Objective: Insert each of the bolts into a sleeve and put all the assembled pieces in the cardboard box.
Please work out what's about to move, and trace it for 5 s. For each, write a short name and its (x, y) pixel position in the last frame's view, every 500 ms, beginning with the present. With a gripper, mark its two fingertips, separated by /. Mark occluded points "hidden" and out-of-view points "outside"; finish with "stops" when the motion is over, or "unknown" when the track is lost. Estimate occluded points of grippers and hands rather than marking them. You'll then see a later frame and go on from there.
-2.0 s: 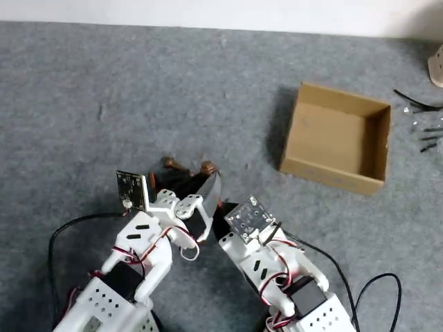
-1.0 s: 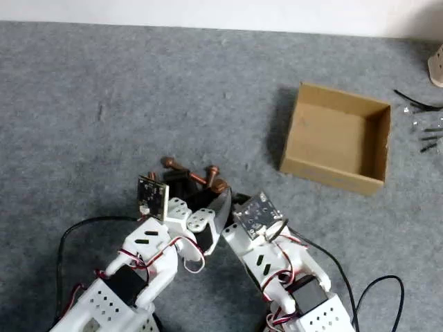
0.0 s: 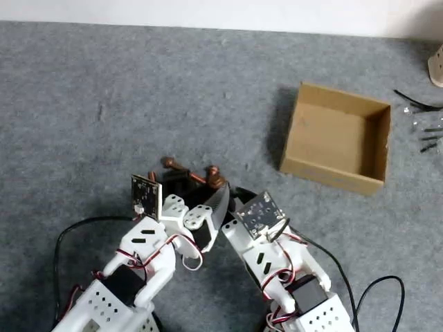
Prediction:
copper bolt: (225, 198) (225, 197) (238, 198) (238, 198) (270, 180) (300, 172) (303, 159) (315, 140) hidden (309, 141) (309, 141)
black sleeve: (226, 201) (226, 200) (237, 194) (237, 194) (270, 177) (300, 170) (304, 156) (318, 137) hidden (312, 136) (312, 136)
left gripper: (217, 187)/(227, 183) (217, 186)/(227, 182) (197, 182)/(249, 195) (155, 150)/(168, 152) (144, 156)/(150, 157) (141, 195)/(147, 196) (141, 195)/(147, 196) (141, 194)/(147, 195) (141, 194)/(147, 195) (129, 192)/(135, 193) (121, 192)/(127, 193)
right gripper: (219, 195)/(233, 187) (219, 194)/(233, 187) (226, 188)/(241, 181) (226, 188)/(241, 180) (261, 170)/(278, 166) (292, 163)/(309, 162) (296, 151)/(313, 154) (315, 131)/(327, 139) (321, 140)/(332, 147) (313, 130)/(332, 139) (235, 167)/(254, 166)

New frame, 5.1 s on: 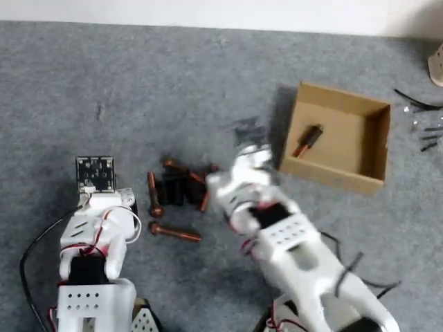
black sleeve: (192, 190) hidden hidden (187, 190) (213, 181) (231, 177) (244, 176) stops
copper bolt: (208, 188) (208, 188) (208, 188) hidden (219, 190) stops
left gripper: (119, 192)/(125, 193) (115, 191)/(121, 192) (115, 191)/(121, 192) (115, 191)/(121, 192) (114, 186)/(121, 188) (130, 177)/(139, 176) (148, 171)/(164, 168) (146, 185)/(178, 178) (128, 190)/(161, 188) (120, 192)/(151, 190) (129, 194)/(154, 193)
right gripper: (216, 176)/(234, 173) (177, 194)/(198, 186) (175, 194)/(198, 187) (181, 190)/(195, 186) (207, 180)/(220, 175) (224, 178)/(238, 172) (237, 177)/(251, 172) stops

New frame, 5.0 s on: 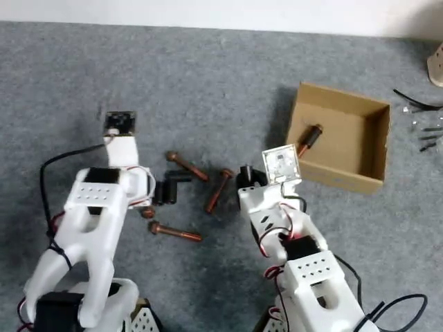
copper bolt: (147, 196) (146, 196) (142, 196) (142, 196) (144, 196) (145, 196) (142, 196) (124, 198) (106, 217) hidden (98, 197)
black sleeve: (246, 176) (249, 175) (249, 175) (249, 175) (249, 176) (250, 176) (252, 177) (264, 179) stops
left gripper: (129, 194)/(154, 193) (140, 195)/(155, 194) (133, 193)/(149, 193) (131, 195)/(146, 195) (134, 194)/(148, 195) (138, 193)/(150, 195) (135, 192)/(146, 197) (110, 195)/(114, 205) (88, 208)/(91, 218) (77, 192)/(84, 204) (69, 184)/(86, 193)
right gripper: (239, 177)/(254, 172) (242, 176)/(257, 171) (242, 176)/(257, 171) (242, 176)/(257, 171) (242, 177)/(257, 171) (242, 177)/(257, 172) (245, 178)/(260, 173) (256, 180)/(271, 176) stops

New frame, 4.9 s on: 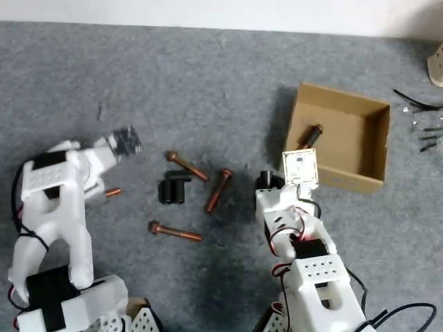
copper bolt: (98, 197) (98, 197) (98, 197) (98, 197) (99, 205) (82, 187) (87, 163) (118, 156) (156, 161) (186, 165) (185, 165)
black sleeve: (267, 180) (267, 181) (267, 181) (266, 182) (266, 183) (266, 183) (266, 183) (261, 181) (252, 179) (242, 180) (227, 191)
left gripper: (72, 181)/(86, 197) (59, 194)/(87, 174) (73, 192)/(93, 223) (78, 195)/(88, 221) (79, 201)/(82, 214) (64, 183)/(69, 181) (71, 156)/(79, 155) (103, 147)/(113, 148) (141, 151)/(151, 148) (171, 154)/(181, 149) (170, 155)/(180, 149)
right gripper: (259, 181)/(274, 177) (259, 181)/(274, 178) (259, 181)/(274, 178) (258, 183)/(274, 179) (258, 183)/(273, 180) (258, 183)/(273, 180) (258, 183)/(273, 180) (253, 182)/(268, 177) (243, 179)/(258, 173) (233, 179)/(247, 172) (218, 191)/(231, 182)

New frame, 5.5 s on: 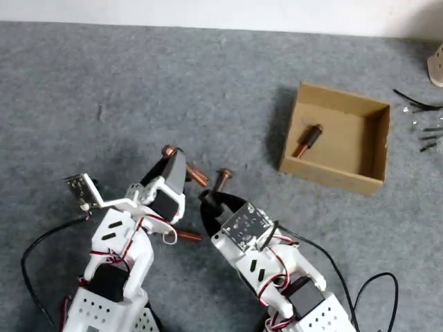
copper bolt: (185, 165) (182, 170) (180, 172) (182, 172) (187, 175) (192, 178) (194, 178) (199, 181) (208, 189) (220, 200) (228, 203)
black sleeve: (211, 202) (211, 202) (210, 203) (212, 202) (214, 202) (216, 203) (217, 203) (217, 203) (219, 204) (222, 204) (227, 201)
left gripper: (170, 156)/(179, 150) (168, 159)/(177, 154) (165, 160)/(174, 154) (167, 161)/(176, 155) (172, 162)/(181, 157) (179, 165)/(188, 160) (181, 166)/(190, 161) (188, 170)/(197, 164) (194, 176)/(210, 172) (194, 181)/(229, 181) (118, 140)/(125, 140)
right gripper: (203, 203)/(215, 193) (202, 204)/(215, 193) (202, 204)/(215, 194) (203, 203)/(216, 193) (205, 202)/(218, 192) (206, 203)/(219, 192) (206, 203)/(220, 192) (207, 203)/(221, 192) (209, 202)/(223, 192) (212, 202)/(227, 192) (216, 196)/(230, 186)

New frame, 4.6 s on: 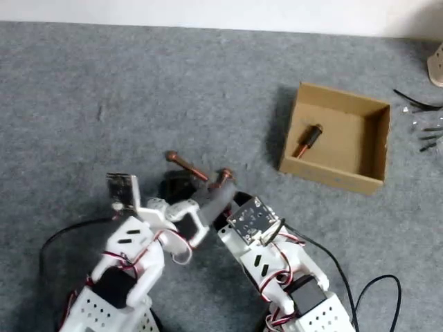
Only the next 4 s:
copper bolt: (222, 203) (233, 200) (260, 184) (283, 176) (310, 158) (343, 124) hidden (327, 135) (327, 135)
black sleeve: (223, 204) (232, 198) (260, 182) (282, 174) (309, 157) (341, 127) hidden (326, 136) (326, 136)
left gripper: (195, 183)/(233, 183) (125, 145)/(131, 145) (156, 167)/(161, 167) (149, 165)/(154, 166) (147, 165)/(152, 165) (150, 166)/(155, 167) (147, 166)/(152, 166) (136, 165)/(141, 165) (125, 163)/(130, 164)
right gripper: (213, 202)/(228, 192) (221, 192)/(236, 183) (249, 175)/(264, 168) (274, 168)/(290, 163) (302, 152)/(318, 152) (336, 121)/(348, 131) (302, 132)/(319, 138) (251, 167)/(260, 165) (229, 178)/(239, 175)

